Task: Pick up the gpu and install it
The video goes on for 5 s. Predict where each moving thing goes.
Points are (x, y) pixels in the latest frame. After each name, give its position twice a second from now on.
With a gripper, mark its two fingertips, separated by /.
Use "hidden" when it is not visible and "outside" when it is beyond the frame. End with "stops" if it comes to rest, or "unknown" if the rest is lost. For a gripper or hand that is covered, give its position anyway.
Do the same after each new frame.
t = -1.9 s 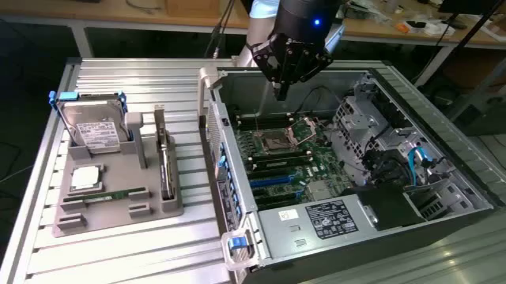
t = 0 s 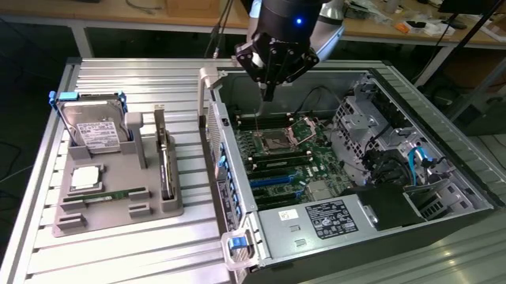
gripper: (267, 94)/(267, 94) (259, 94)/(259, 94) (257, 95)/(257, 95) (246, 96)/(246, 96) (234, 96)/(233, 96) (222, 97)/(222, 97) (209, 98)/(209, 98) (196, 99)/(196, 99) (179, 100)/(179, 100) (165, 101)/(165, 101) (150, 102)/(150, 102)

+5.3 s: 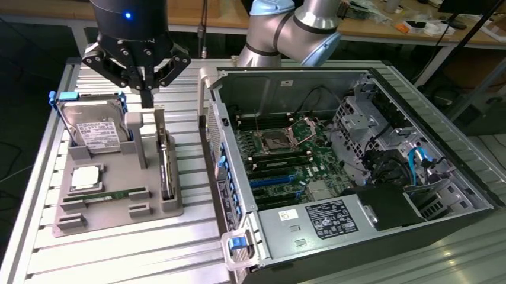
gripper: (148, 103)/(148, 103) (148, 103)/(148, 103) (148, 103)/(148, 103) (150, 103)/(146, 103) (165, 100)/(130, 102) (169, 99)/(126, 101) (169, 98)/(125, 102) (169, 102)/(126, 106) (170, 108)/(128, 112) (170, 114)/(130, 118) (171, 118)/(131, 122)

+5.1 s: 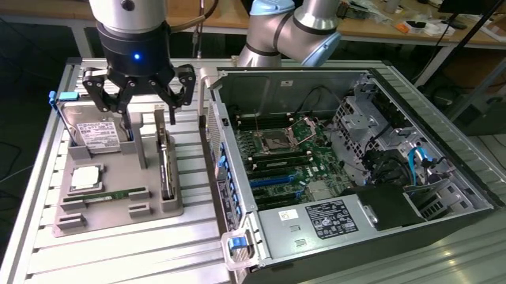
gripper: (171, 119)/(131, 123) (171, 123)/(132, 128) (172, 130)/(134, 134) (173, 142)/(137, 147) (174, 150)/(139, 155) (174, 153)/(140, 158) (176, 155)/(141, 160) (178, 156)/(144, 161) (180, 158)/(146, 163) stops

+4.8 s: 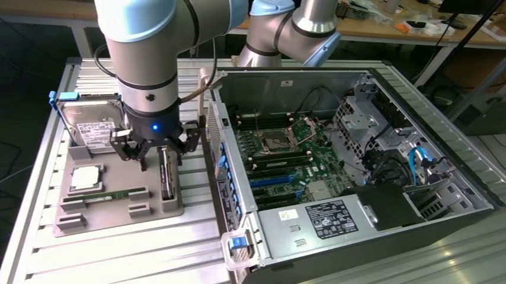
graphics card: (165, 166) (165, 166) (165, 166) (165, 166) (164, 163) (162, 155) (160, 147) (159, 137) (159, 134) (158, 130) (157, 121)
gripper: (180, 159)/(147, 164) (172, 161)/(155, 164) (169, 162)/(159, 164) (168, 162)/(159, 164) (168, 159)/(159, 160) (167, 150)/(157, 152) (166, 140)/(155, 142) (165, 133)/(154, 134) (164, 131)/(154, 132) (164, 127)/(153, 128) (163, 119)/(152, 120)

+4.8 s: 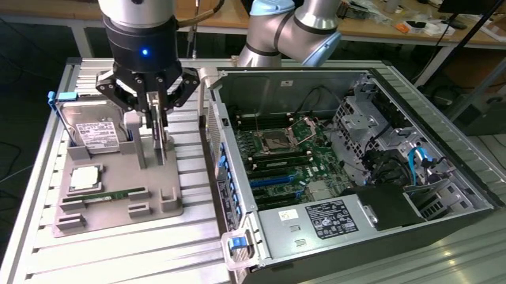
graphics card: (157, 124) (157, 116) (155, 106) (153, 96) (151, 82) (149, 68) (156, 61) (167, 59) (178, 57) (190, 56) (210, 56)
gripper: (163, 122)/(152, 124) (163, 113)/(151, 115) (161, 102)/(149, 103) (160, 91)/(147, 92) (158, 78)/(145, 79) (156, 63)/(142, 64) (154, 52)/(140, 52) (158, 51)/(144, 52) (175, 51)/(161, 51) (193, 51)/(179, 51) (218, 50)/(205, 51)

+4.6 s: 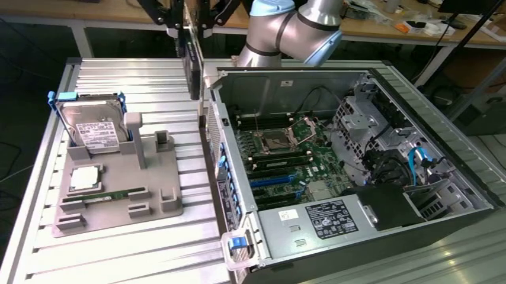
graphics card: (192, 55) (214, 56) (236, 58) (256, 59) (274, 59) (289, 60) (300, 60) (304, 61) (307, 62) stops
gripper: (196, 51)/(182, 51) (223, 50)/(211, 51) (242, 50)/(230, 51) (257, 50)/(245, 51) (273, 50)/(262, 51) (292, 50)/(282, 51) (305, 50)/(295, 51) (308, 50)/(297, 51) stops

